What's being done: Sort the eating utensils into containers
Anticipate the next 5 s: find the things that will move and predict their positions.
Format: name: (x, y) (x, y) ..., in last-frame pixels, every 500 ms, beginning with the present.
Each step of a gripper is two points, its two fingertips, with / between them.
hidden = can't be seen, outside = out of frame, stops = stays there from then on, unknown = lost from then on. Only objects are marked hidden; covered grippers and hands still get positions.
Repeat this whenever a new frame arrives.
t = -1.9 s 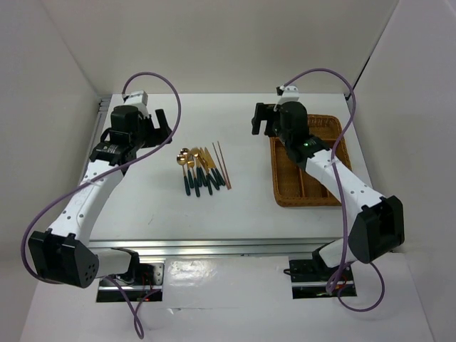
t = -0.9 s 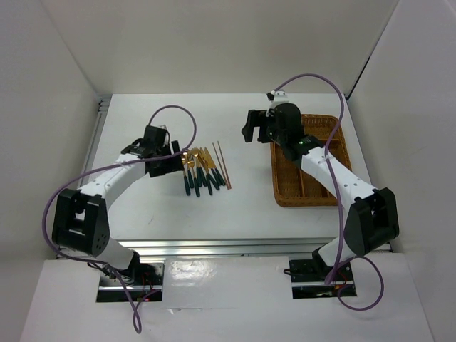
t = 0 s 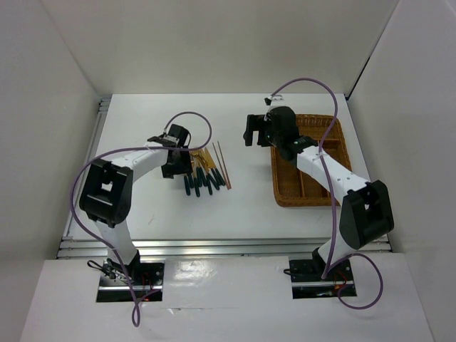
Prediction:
gold spoon with green handle: (184, 175) (184, 175) (182, 175) (181, 174) (175, 154) (178, 145) (184, 142) (187, 141) (200, 139) (257, 132) (281, 156)
robot's left gripper: (173, 177)/(187, 174) (175, 179)/(187, 177) (177, 179)/(185, 177) (178, 178)/(180, 177) (171, 153)/(173, 152) (179, 148)/(182, 147) (185, 145)/(188, 144) (191, 147)/(193, 146) (182, 149)/(198, 141) (158, 146)/(178, 136) (167, 158)/(187, 151)
robot's right gripper: (245, 136)/(267, 134) (245, 137)/(267, 135) (246, 137)/(268, 135) (240, 140)/(261, 137) (217, 148)/(235, 141) (194, 161)/(210, 153) (186, 160)/(202, 151) (190, 157)/(196, 155) (198, 153)/(200, 152) (258, 145)/(261, 145) (281, 172)/(284, 172)

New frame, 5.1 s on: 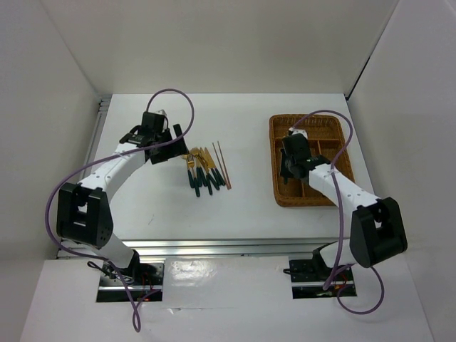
gold spoon with green handle: (286, 161) (284, 173) stops
gold spoon with green handle: (187, 168) (187, 168) (187, 168) (187, 168) (187, 168) (186, 168) (184, 169) (180, 158) (181, 148) (186, 148) (189, 148)
robot's left gripper: (167, 158)/(187, 152) (170, 161)/(190, 155) (177, 168)/(195, 162) (183, 172)/(197, 168) (180, 175)/(193, 172) (179, 175)/(190, 172) (181, 172)/(184, 172) (177, 168)/(180, 167) (181, 150)/(183, 149) (186, 152)/(188, 151) (189, 152)/(192, 150)
robot's right gripper: (284, 172)/(287, 172) (282, 178)/(291, 179) (277, 156)/(296, 157) (273, 155)/(291, 156) (270, 155)/(288, 156) (269, 156)/(287, 156) (267, 156)/(284, 157) (238, 162)/(254, 159) (205, 158)/(221, 151) (190, 164)/(205, 156) (185, 168)/(199, 160)

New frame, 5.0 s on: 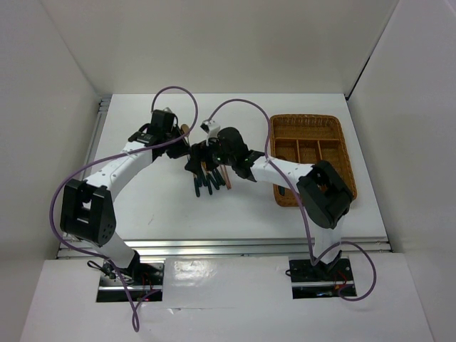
gold spoon with green handle: (190, 148) (193, 146) (219, 146) (276, 145) (283, 165) (288, 173) stops
robot's left gripper: (189, 151)/(192, 150) (191, 151)/(193, 150) (168, 148)/(185, 138) (153, 148)/(172, 138) (156, 153)/(174, 143) (159, 155)/(177, 146) (180, 162)/(196, 156) (184, 175)/(197, 171) (184, 179)/(195, 176) (185, 178)/(194, 175) (180, 179)/(188, 177)
robot's right gripper: (185, 167)/(199, 159) (193, 164)/(194, 163) (214, 164)/(217, 163) (273, 161)/(277, 161) (285, 182)/(289, 182) (276, 170)/(292, 170) (273, 150)/(293, 152) (268, 154)/(287, 155) (266, 156)/(284, 157) stops

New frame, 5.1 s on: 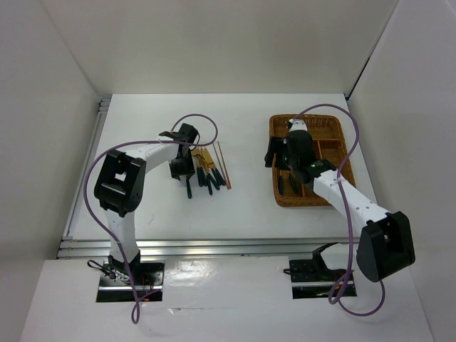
gold fork with green handle: (187, 177) (187, 177) (187, 177) (185, 155) (191, 149) (195, 144) (197, 144) (225, 140) (290, 141) (316, 158) (314, 166)
robot's left gripper: (179, 179)/(188, 177) (183, 180)/(190, 179) (186, 180)/(188, 179) (184, 155)/(186, 155) (191, 152)/(193, 151) (194, 149)/(197, 148) (196, 151)/(200, 150) (174, 145)/(189, 137) (161, 147)/(177, 138) (164, 151)/(179, 143) (163, 151)/(179, 144)
robot's right gripper: (266, 158)/(284, 159) (266, 159)/(284, 161) (259, 159)/(277, 159) (221, 165)/(237, 160) (198, 162)/(213, 154) (191, 165)/(205, 156) (198, 161)/(199, 161) (220, 157)/(222, 156) (285, 159)/(288, 159) (322, 171)/(325, 171) (312, 176)/(318, 177)

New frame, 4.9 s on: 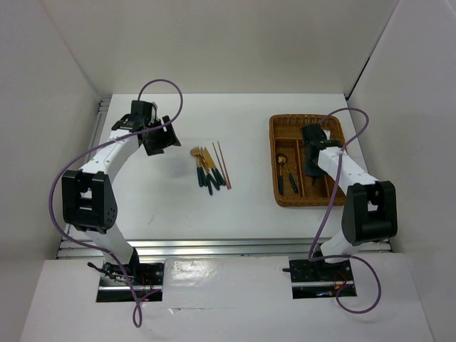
gold spoon with green handle: (197, 167) (197, 167) (197, 167) (197, 167) (195, 166) (190, 165) (184, 158) (188, 146) (194, 152) (199, 149) (214, 146)
robot's left gripper: (163, 151)/(179, 144) (169, 154)/(185, 147) (188, 172)/(202, 168) (190, 171)/(200, 169) (189, 168)/(197, 167) (192, 165)/(194, 164) (181, 157)/(183, 157) (188, 148)/(190, 148) (194, 149)/(195, 148) (196, 148)/(197, 148) (182, 145)/(198, 138)
robot's right gripper: (314, 176)/(317, 177) (303, 164)/(317, 166) (290, 158)/(303, 160) (286, 157)/(299, 160) (284, 160)/(297, 163) (280, 158)/(292, 161) (243, 163)/(255, 162) (205, 160)/(221, 153) (191, 166)/(207, 158) (194, 162)/(197, 161) (212, 158)/(215, 157)

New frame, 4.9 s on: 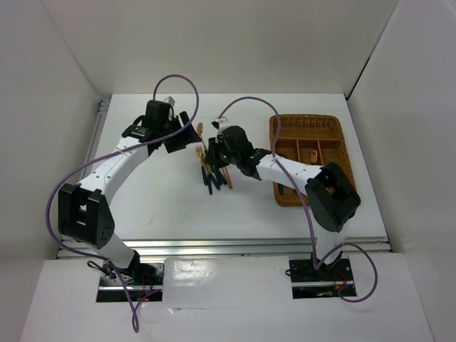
gold spoon with green handle: (205, 146) (270, 143) (284, 167) (289, 174) stops
gold fork with green handle: (202, 166) (202, 166) (202, 166) (202, 166) (202, 166) (202, 166) (202, 166) (201, 166) (199, 166) (192, 152) (195, 157)
robot's left gripper: (185, 146)/(200, 139) (159, 141)/(176, 132) (160, 143)/(177, 135) (163, 149)/(179, 141) (186, 166)/(200, 161) (197, 174)/(208, 171) (195, 166)/(205, 163) (197, 166)/(203, 165) (197, 165)/(199, 165) (192, 151)/(193, 151) (195, 156)/(197, 156)
robot's right gripper: (206, 159)/(208, 158) (266, 155)/(269, 155) (285, 174)/(288, 174) (282, 177)/(295, 176) (272, 154)/(291, 155) (265, 161)/(283, 161) (264, 164)/(283, 164) (263, 165)/(282, 165) (254, 165)/(271, 163) (218, 169)/(232, 163) (201, 172)/(214, 164)

